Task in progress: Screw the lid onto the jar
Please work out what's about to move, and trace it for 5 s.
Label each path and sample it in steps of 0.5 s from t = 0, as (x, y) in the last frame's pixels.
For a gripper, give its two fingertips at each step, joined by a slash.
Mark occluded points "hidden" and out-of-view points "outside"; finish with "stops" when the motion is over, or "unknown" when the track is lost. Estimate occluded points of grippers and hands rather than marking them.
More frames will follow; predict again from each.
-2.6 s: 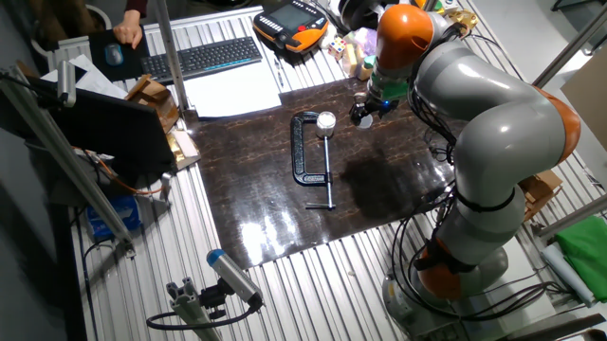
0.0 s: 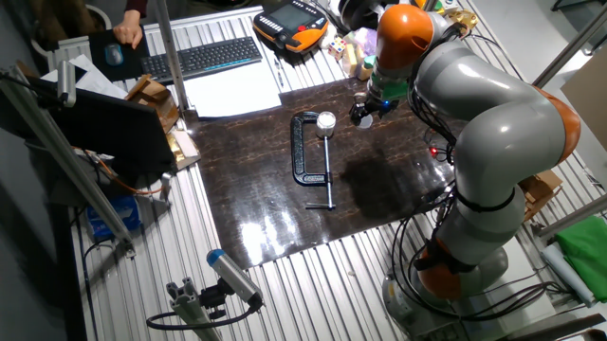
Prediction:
gripper: (355, 123)/(380, 117) (358, 124)/(376, 118) (363, 123)/(370, 120) (368, 122)/(368, 122) (369, 120)/(369, 120) (368, 120)/(369, 120) (363, 121)/(363, 121) (363, 122)/(363, 122) (369, 123)/(369, 123) stops

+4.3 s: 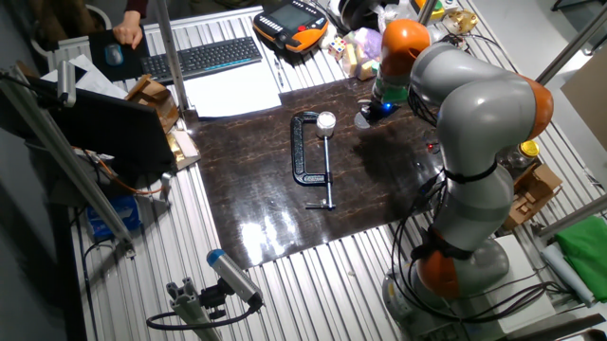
gripper: (371, 123)/(371, 123) (371, 123)/(371, 123) (371, 123)/(371, 123) (371, 123)/(371, 123) (366, 122)/(376, 121) (361, 121)/(378, 118) (362, 119)/(379, 117) (361, 118)/(379, 116) (357, 119)/(375, 117) stops

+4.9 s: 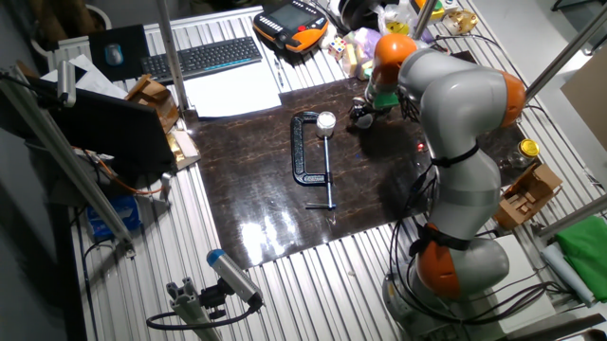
small white round lid: (363, 120) (363, 120) (363, 120) (363, 120) (363, 120) (364, 120) (364, 119) (362, 115) (359, 113) (354, 113) (350, 113)
gripper: (353, 121)/(375, 118) (352, 121)/(374, 119) (352, 121)/(373, 119) (352, 120)/(373, 118) (352, 121)/(372, 119) (353, 122)/(370, 119) (354, 120)/(371, 118) (352, 116)/(369, 114) (348, 114)/(366, 111) (343, 113)/(361, 110) (339, 114)/(356, 111)

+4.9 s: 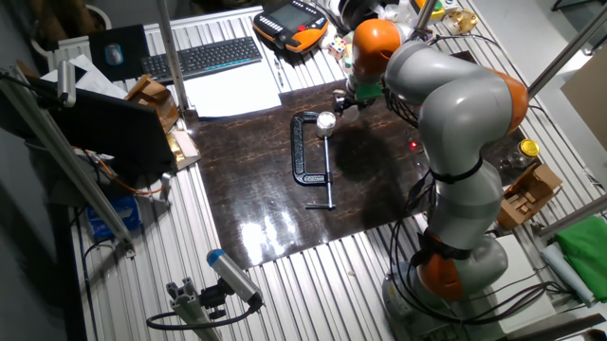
small white round lid: (350, 113) (349, 114) (348, 114) (344, 113) (337, 113) (331, 115) stops
gripper: (339, 114)/(357, 111) (337, 115)/(355, 112) (337, 115)/(355, 112) (337, 115)/(355, 112) (326, 115)/(344, 112) (320, 116)/(338, 113) stops

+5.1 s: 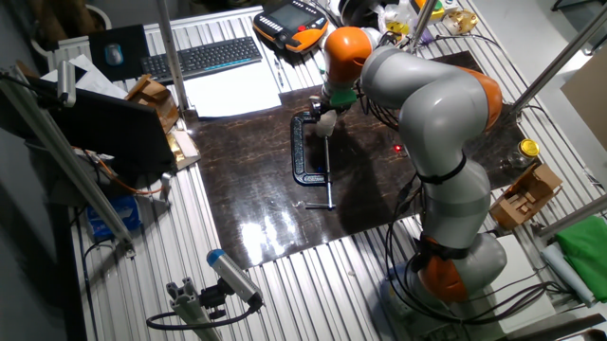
gripper: (317, 119)/(335, 115) (317, 119)/(335, 116) (317, 119)/(335, 116) (316, 119)/(336, 116) (316, 119)/(337, 116) (317, 119)/(338, 115) (319, 119)/(339, 116) (326, 120)/(344, 117) stops

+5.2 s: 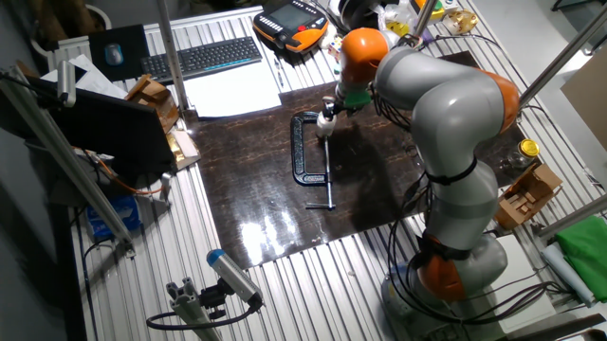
gripper: (329, 119)/(347, 116) (329, 117)/(346, 114) (328, 118)/(345, 115) (319, 118)/(339, 116) stops

